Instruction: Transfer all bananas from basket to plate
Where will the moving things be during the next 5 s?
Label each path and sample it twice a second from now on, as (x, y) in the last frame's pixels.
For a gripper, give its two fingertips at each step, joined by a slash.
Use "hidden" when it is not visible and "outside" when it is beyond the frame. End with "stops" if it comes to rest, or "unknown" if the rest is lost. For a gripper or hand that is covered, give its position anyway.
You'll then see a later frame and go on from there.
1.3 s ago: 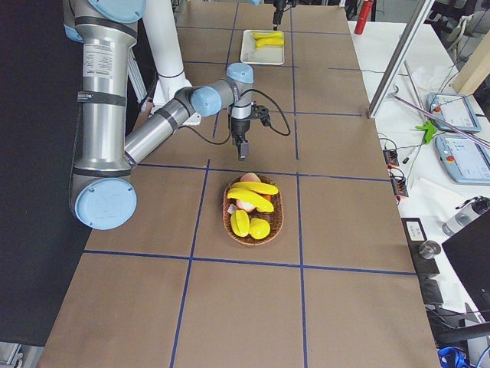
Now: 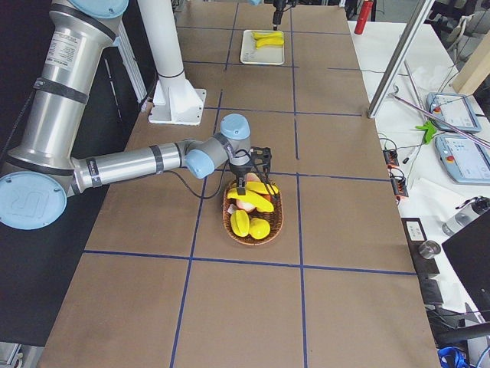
curved yellow banana: (251, 199) (251, 201) (251, 203) (251, 205) (252, 202) (253, 191) (257, 173) (263, 154) (266, 127) (268, 99) (270, 72)
robot's left gripper: (279, 25)/(275, 31) (278, 25)/(275, 31) (278, 25)/(274, 31) (278, 25)/(274, 30) (278, 25)/(274, 30) (278, 25)/(274, 30) (278, 26)/(274, 31) (273, 34)/(272, 39) (270, 36)/(272, 40) (269, 42)/(272, 45) (269, 45)/(273, 47)
robot's right gripper: (243, 174)/(243, 193) (247, 186)/(244, 201) (244, 190)/(242, 204) (242, 194)/(240, 207) (241, 198)/(239, 208) (242, 189)/(242, 197) (245, 169)/(247, 178) (254, 147)/(256, 155) (259, 117)/(260, 125) (259, 90)/(260, 97) (257, 71)/(257, 78)

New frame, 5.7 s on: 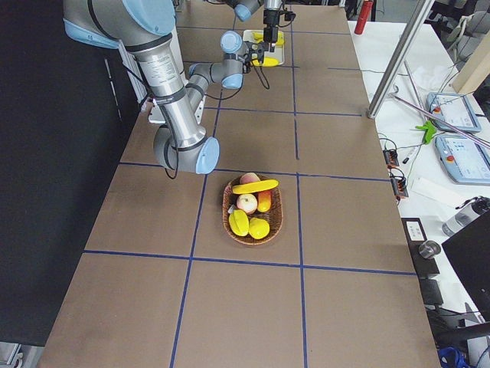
curved yellow banana: (265, 62) (265, 61) (264, 61) (265, 61) (266, 60) (267, 57) (269, 53) (269, 48) (270, 43) (271, 45) (271, 48)
robot's left gripper: (267, 52)/(272, 53) (262, 60)/(267, 61) (260, 63)/(265, 64) (261, 64)/(263, 65) (262, 64)/(264, 65) (268, 60)/(270, 61) (273, 50)/(275, 52) (275, 45)/(276, 48) (273, 43)/(273, 46) (275, 36)/(274, 44) (275, 34)/(274, 42)
robot's right gripper: (251, 58)/(250, 66) (249, 57)/(249, 64) (249, 56)/(249, 64) (249, 54)/(249, 66) (250, 54)/(249, 72) (252, 70)/(249, 88) (254, 92)/(252, 110) (253, 111)/(252, 128) (251, 119)/(250, 135) (250, 120)/(249, 137) (245, 134)/(247, 150)

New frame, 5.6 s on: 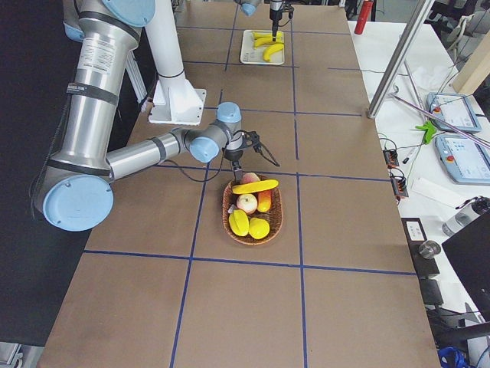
long yellow banana: (256, 186) (256, 187) (256, 187) (258, 187) (260, 185) (263, 176) (266, 157) (270, 137) (270, 118) (269, 99) (268, 85)
robot's left gripper: (275, 34)/(274, 42) (275, 34)/(274, 41) (275, 34)/(274, 41) (275, 34)/(274, 41) (275, 33)/(274, 41) (275, 33)/(274, 41) (275, 34)/(274, 41) (276, 35)/(276, 42) (278, 39)/(280, 44) (277, 49)/(279, 52) (276, 51)/(281, 52)
robot's right gripper: (232, 168)/(238, 185) (235, 178)/(240, 194) (242, 185)/(245, 196) (247, 185)/(249, 194) (249, 185)/(251, 194) (253, 177)/(255, 185) (257, 163)/(259, 171) (259, 135)/(262, 142) (258, 110)/(260, 117) (255, 97)/(259, 104) (254, 83)/(256, 90)

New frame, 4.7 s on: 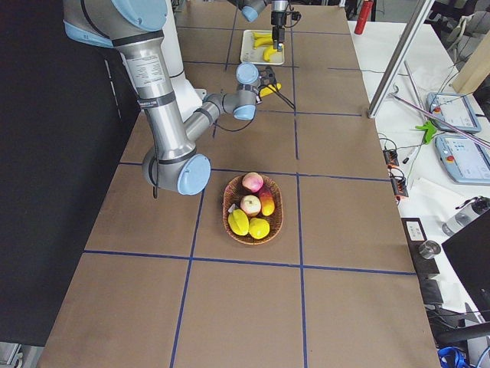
long yellow banana: (269, 90) (268, 81) (267, 73) (267, 70) (266, 70) (266, 70) (269, 66) (272, 60) (270, 55) (263, 51) (259, 48)
robot's left gripper: (276, 50)/(279, 52) (276, 55)/(282, 55) (271, 63)/(278, 63) (265, 73)/(270, 73) (266, 76)/(269, 76) (267, 75)/(269, 76) (268, 75)/(270, 75) (273, 69)/(274, 70) (275, 59)/(275, 61) (269, 54)/(268, 56) (263, 52)/(261, 54)
robot's right gripper: (255, 91)/(258, 98) (254, 76)/(255, 84) (254, 69)/(254, 76) (253, 66)/(254, 74) (253, 66)/(253, 73) (254, 62)/(254, 75) (257, 64)/(257, 82) (267, 82)/(266, 100) (266, 103)/(266, 120) (263, 114)/(265, 131) (263, 115)/(265, 132)

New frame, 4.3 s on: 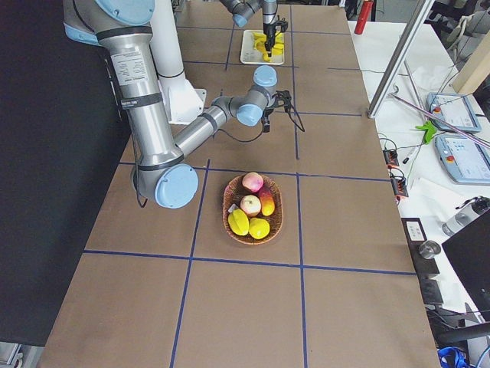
long yellow banana: (264, 52) (260, 49) (256, 46) (253, 44) (252, 47) (251, 50) (252, 53) stops
robot's left gripper: (272, 56)/(271, 58) (265, 52)/(263, 54) (260, 52)/(258, 53) (259, 51)/(257, 52) (259, 51)/(256, 53) (258, 52)/(255, 54) (260, 51)/(254, 53) (266, 43)/(260, 46) (277, 24)/(271, 28) (278, 2)/(274, 8) outside/(270, 4)
robot's right gripper: (264, 113)/(265, 130) (263, 115)/(265, 132) (263, 115)/(265, 132) (263, 115)/(264, 132) (262, 116)/(264, 133) (261, 116)/(263, 133) (261, 116)/(263, 133) (262, 125)/(265, 143) (262, 156)/(268, 174) (262, 184)/(273, 203) (251, 217)/(261, 239)

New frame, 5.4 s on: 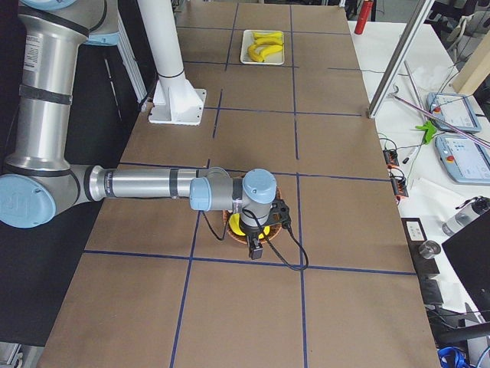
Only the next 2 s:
robot's right gripper: (245, 229)/(253, 253) (239, 240)/(244, 266) (240, 239)/(246, 265) (244, 234)/(249, 260) (243, 233)/(247, 259)

